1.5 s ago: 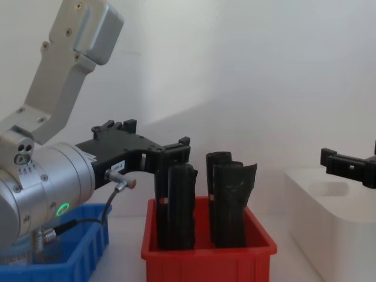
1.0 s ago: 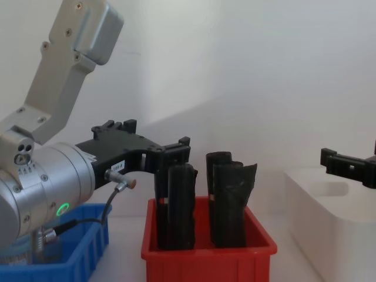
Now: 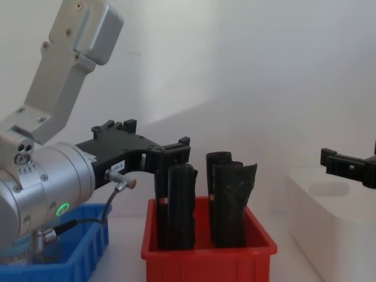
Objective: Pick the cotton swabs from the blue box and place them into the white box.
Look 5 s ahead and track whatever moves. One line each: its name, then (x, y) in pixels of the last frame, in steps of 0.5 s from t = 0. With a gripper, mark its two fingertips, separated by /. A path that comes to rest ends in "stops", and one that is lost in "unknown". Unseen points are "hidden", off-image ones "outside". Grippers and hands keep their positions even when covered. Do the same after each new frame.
black garbage bag roll: (230, 205) (230, 205) (230, 205) (230, 205) (230, 205) (230, 205) (230, 205) (230, 205) (230, 205) (232, 204) (235, 195)
right gripper: (325, 157)/(375, 147) (324, 156)/(375, 147) (323, 156)/(375, 146) (301, 160)/(352, 152) (260, 173)/(309, 166) (233, 187)/(277, 178) (222, 193)/(264, 183) (216, 193)/(256, 182) (211, 192)/(249, 182) (213, 191)/(244, 182) (216, 176)/(247, 168)

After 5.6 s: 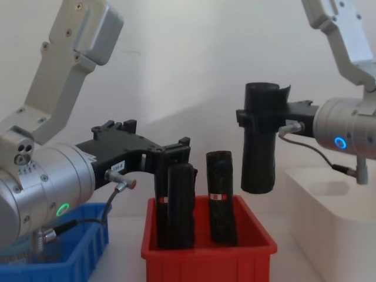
black garbage bag roll: (260, 138) (323, 117) (374, 129) (375, 166) (375, 189) (375, 194) stops
left gripper: (131, 125)/(185, 143) (131, 125)/(185, 143) (131, 125)/(185, 143) (131, 125)/(185, 143) (130, 124)/(184, 142) (120, 120)/(174, 137) (80, 119)/(133, 137) (29, 141)/(83, 159) (3, 172)/(54, 192) (0, 200)/(34, 220) (0, 216)/(32, 237)
right gripper: (240, 118)/(273, 110) (303, 96)/(331, 88) (358, 107)/(375, 100) (366, 144)/(375, 137) (363, 155)/(375, 148) (364, 158)/(375, 151) stops

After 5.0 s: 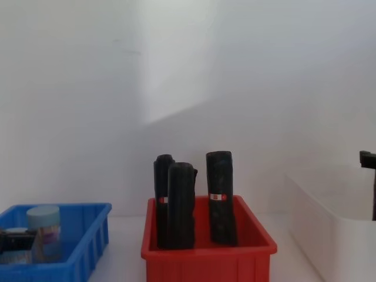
cotton swab jar with blue lid: (15, 257) (15, 257) (19, 257) (21, 257) (23, 255) (28, 233) (40, 170) (69, 110) (122, 83) (157, 64) (182, 43)
left gripper: (0, 216)/(32, 237) (0, 227)/(35, 249) (1, 230)/(41, 249) (4, 232)/(41, 247) (7, 230)/(42, 244) (11, 207)/(47, 221) (16, 140)/(56, 151) (39, 80)/(80, 88) (90, 52)/(132, 56) (123, 31)/(167, 35) (149, 10)/(195, 15)
right gripper: (364, 159)/(375, 152) (364, 159)/(375, 152) (364, 159)/(375, 152) (364, 159)/(375, 152) (364, 159)/(375, 152) (364, 159)/(375, 152) (363, 158)/(375, 151) (357, 152)/(375, 145) (334, 120)/(375, 109) (309, 106)/(353, 92) (268, 129)/(306, 113)

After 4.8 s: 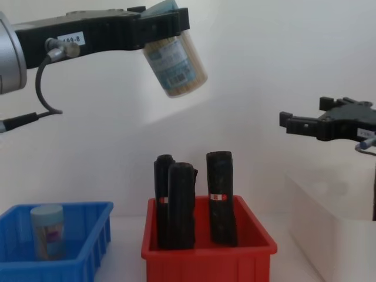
cotton swab jar with blue lid: (173, 48) (196, 37) (211, 41) (216, 51) (219, 63) (222, 71) (225, 79) (223, 82) (223, 82) (222, 80) (229, 83)
left gripper: (138, 14)/(184, 19) (164, 3)/(211, 8) (181, 5)/(227, 13) (185, 16)/(231, 25) (190, 29)/(235, 38) (194, 38)/(238, 47) (197, 46)/(241, 55) (195, 49)/(240, 58) (192, 50)/(241, 60) (189, 50)/(243, 61) (187, 50)/(244, 62)
right gripper: (284, 119)/(325, 104) (244, 145)/(278, 126) (219, 167)/(247, 142) (220, 171)/(243, 139) (217, 156)/(240, 122) (213, 138)/(236, 105) (208, 120)/(231, 87) (207, 111)/(230, 84) (207, 107)/(230, 82) (207, 106)/(230, 82) (214, 108)/(237, 84)

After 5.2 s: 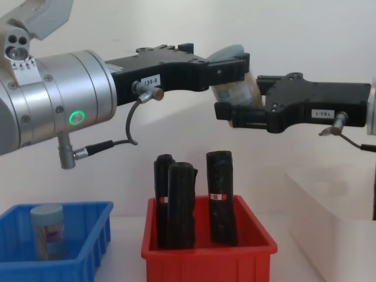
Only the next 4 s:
black garbage bag roll: (375, 194) (375, 194) (375, 194) (375, 194) (369, 207) (361, 223) stops
cotton swab jar with blue lid: (236, 86) (273, 92) (321, 98) (367, 129) (375, 145) (375, 155) hidden hidden hidden
right gripper: (221, 110)/(244, 87) (259, 114)/(285, 93) (304, 119)/(336, 100) (353, 143)/(370, 125) (360, 153)/(375, 137) (358, 159)/(375, 144) (347, 153)/(375, 135) (344, 151)/(375, 132) (343, 150)/(375, 132)

